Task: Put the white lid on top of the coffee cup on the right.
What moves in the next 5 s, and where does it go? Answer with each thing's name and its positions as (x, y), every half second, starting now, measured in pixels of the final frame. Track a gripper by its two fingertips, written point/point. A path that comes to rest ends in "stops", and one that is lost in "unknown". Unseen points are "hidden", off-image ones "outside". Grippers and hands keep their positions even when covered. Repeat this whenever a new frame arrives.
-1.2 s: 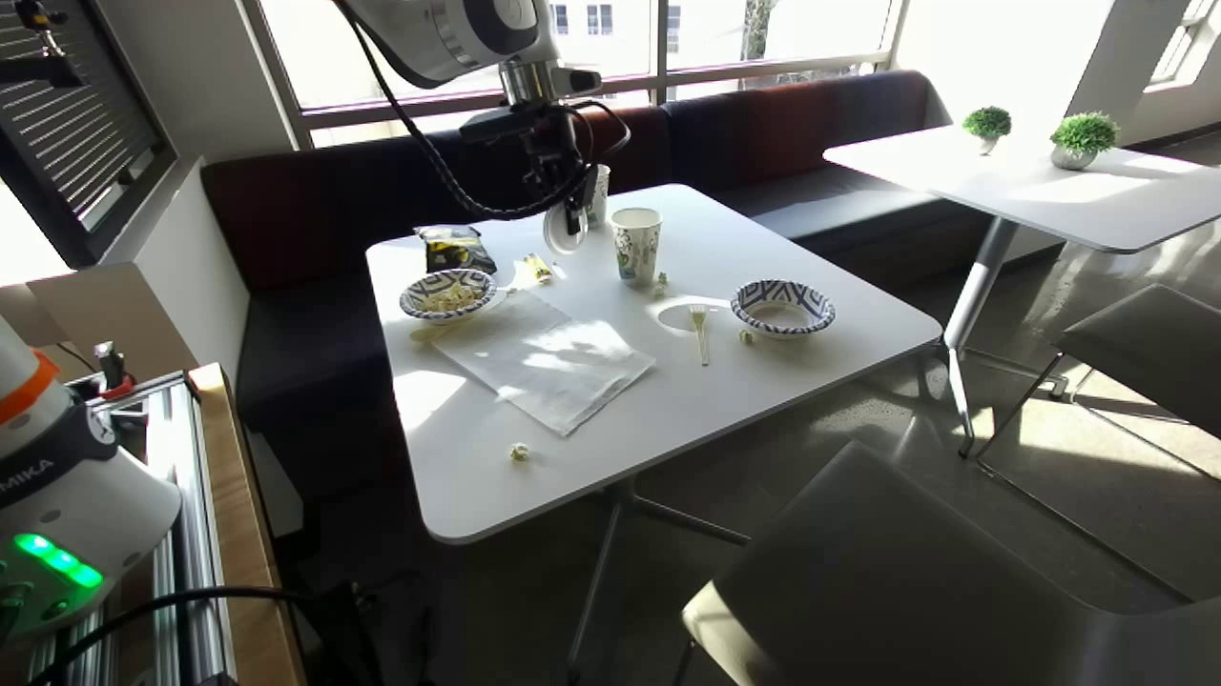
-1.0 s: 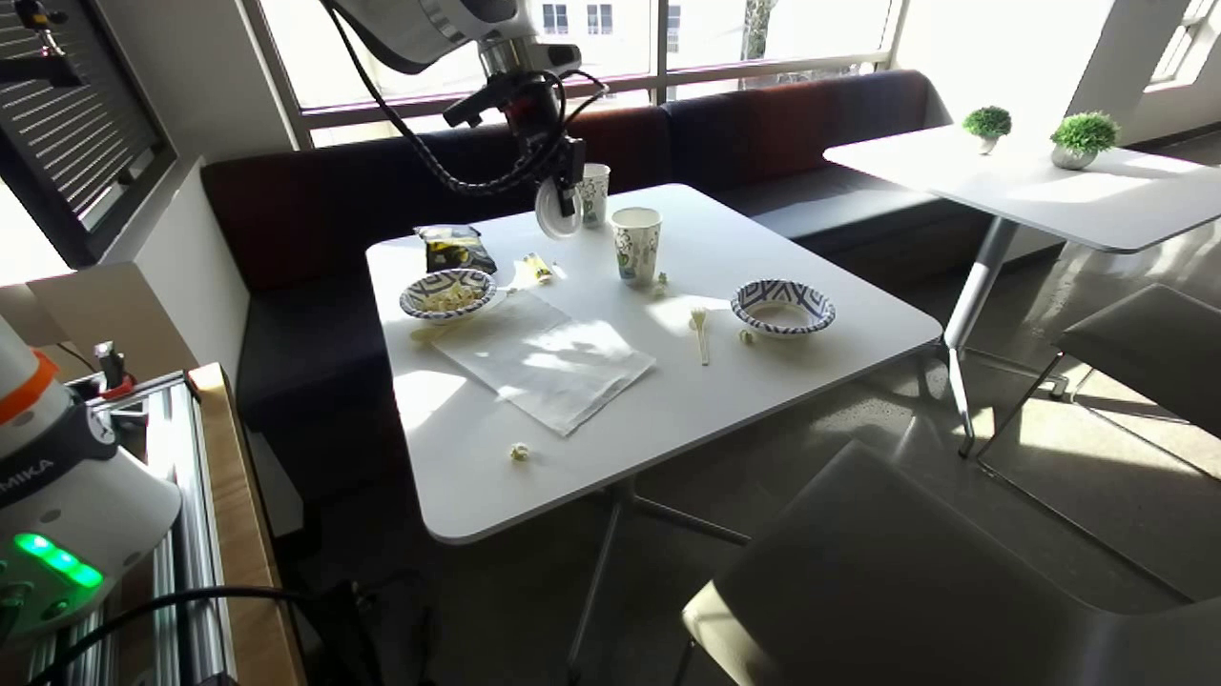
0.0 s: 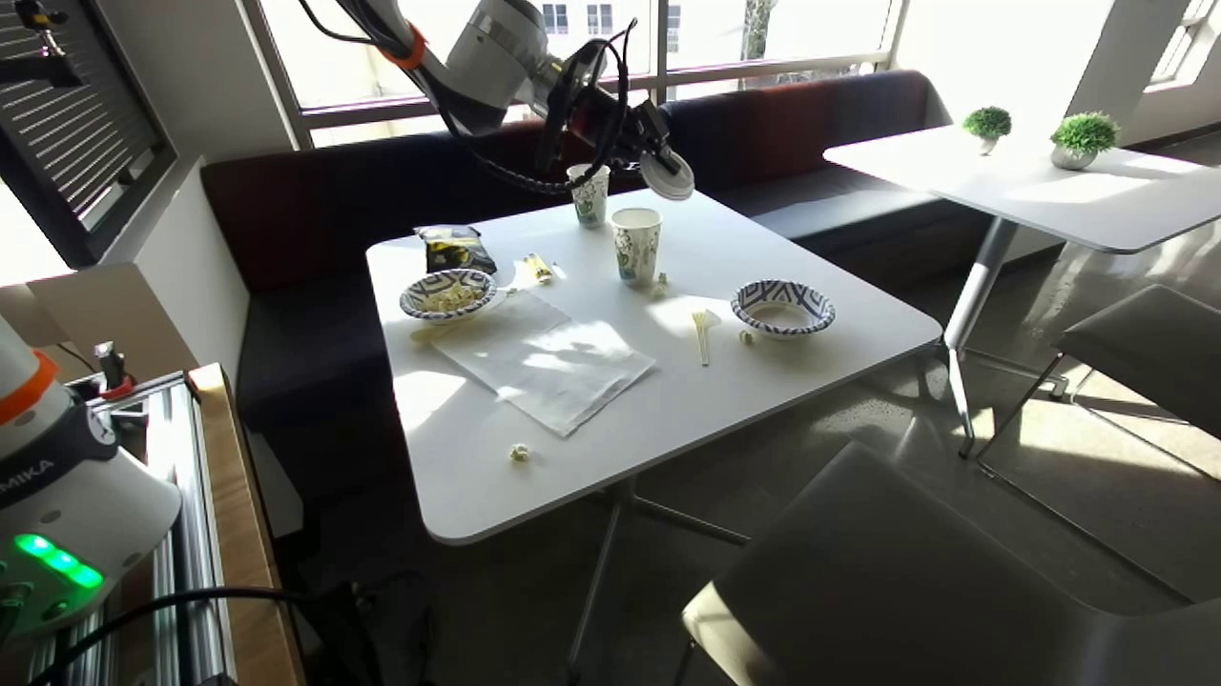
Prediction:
white plastic lid: (666, 173) (654, 190) (647, 195) (635, 196) (628, 200) (626, 212) stops
gripper: (680, 168)/(678, 171) (668, 187)/(666, 189) (661, 194)/(660, 195) (646, 193)/(645, 195) (642, 186)/(635, 199) (642, 173)/(624, 207) (638, 167)/(619, 202) (624, 154)/(598, 186) (632, 169)/(598, 179) (594, 192)/(557, 182) (559, 153)/(529, 143)

